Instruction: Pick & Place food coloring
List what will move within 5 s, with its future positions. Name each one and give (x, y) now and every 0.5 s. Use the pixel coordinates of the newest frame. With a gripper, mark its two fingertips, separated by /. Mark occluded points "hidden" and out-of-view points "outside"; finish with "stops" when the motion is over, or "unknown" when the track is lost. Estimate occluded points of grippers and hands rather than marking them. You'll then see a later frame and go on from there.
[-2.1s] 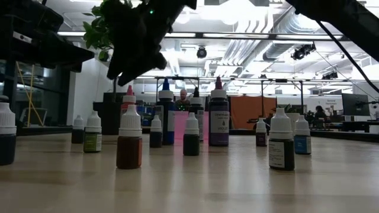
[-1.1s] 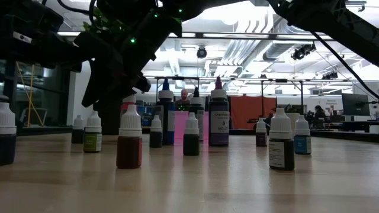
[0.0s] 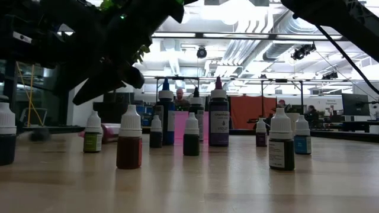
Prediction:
small dark dropper bottle: (34, 136) (21, 138) stops
small navy dropper bottle: (156, 133) (156, 133) (156, 133) (156, 133) (153, 132) (149, 132) (146, 132) (144, 132) (144, 132) (140, 132) (140, 132)
robot's right gripper: (58, 93)/(76, 100) (64, 92)/(80, 97) (86, 109)/(87, 104) (107, 119)/(96, 110) (96, 131)/(84, 119) (97, 135)/(85, 123) (93, 130)/(82, 118) (93, 135)/(82, 123) (96, 138)/(85, 127) (97, 144)/(88, 133) (98, 144)/(92, 136)

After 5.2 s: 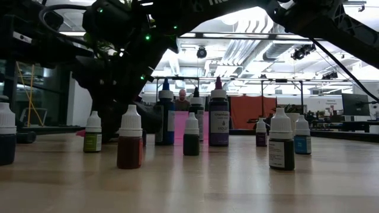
large pink food coloring bottle: (108, 133) (98, 132) (86, 106) (89, 71) (105, 37) (120, 2) (176, 38) (182, 74) (176, 95) (179, 103) (180, 110)
robot's right gripper: (100, 144)/(94, 136) (85, 136)/(80, 128) (63, 96)/(62, 88) (37, 30)/(41, 27) outside outside (176, 36)/(181, 38) (172, 75)/(177, 77) (173, 87)/(178, 89) (173, 95)/(179, 96) (173, 94)/(179, 96)

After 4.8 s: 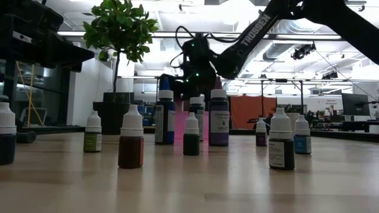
large pink food coloring bottle: (179, 109) (180, 111) (180, 117) stops
robot's right gripper: (174, 96)/(179, 98) (175, 97)/(180, 98) (169, 101)/(175, 102) (173, 106)/(179, 107) (173, 106)/(180, 107) (169, 103)/(176, 105) (168, 102)/(179, 104) (172, 93)/(183, 95) (180, 62)/(191, 62) (199, 25)/(208, 27) (201, 15)/(208, 20)

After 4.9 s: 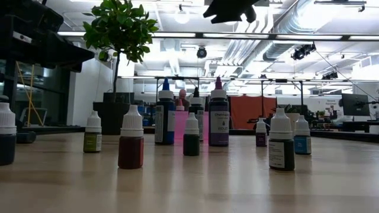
robot's right gripper: (202, 16)/(209, 21) (201, 7)/(208, 13) (193, 7)/(199, 14) (166, 11)/(171, 21) (234, 35)/(231, 48) (270, 72)/(266, 81) (260, 111)/(258, 115) (263, 124)/(261, 126) (260, 127)/(257, 129) stops

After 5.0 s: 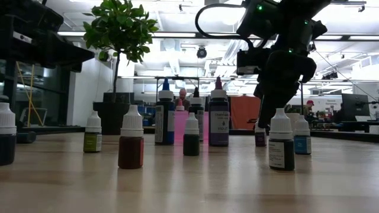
small purple dropper bottle: (260, 133) (250, 106) (216, 42) (210, 80) (208, 111) hidden hidden hidden hidden hidden hidden
robot's right gripper: (260, 128)/(259, 128) (248, 99)/(248, 100) (215, 39)/(216, 40) (208, 78)/(210, 79) (207, 109)/(209, 109) (207, 116)/(209, 116) (203, 120)/(205, 120) (206, 121)/(208, 122) (205, 121)/(208, 122) (204, 121)/(210, 122) (207, 113)/(213, 113)

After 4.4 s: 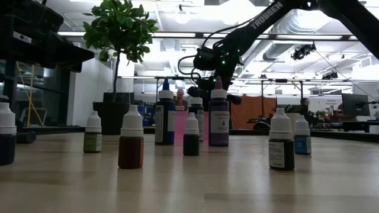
small light blue dropper bottle: (302, 136) (302, 136) (302, 136) (302, 136) (302, 136) (302, 136) (302, 136) (302, 136) (302, 136) (300, 136) (289, 114)
robot's right gripper: (204, 121)/(210, 122) (206, 116)/(212, 116) (208, 92)/(214, 93) (207, 56)/(212, 59) (270, 53)/(268, 59) (310, 88)/(296, 94) (321, 118)/(302, 124) (312, 131)/(293, 134) (304, 132)/(293, 133) (301, 132)/(295, 133) (288, 108)/(283, 110)

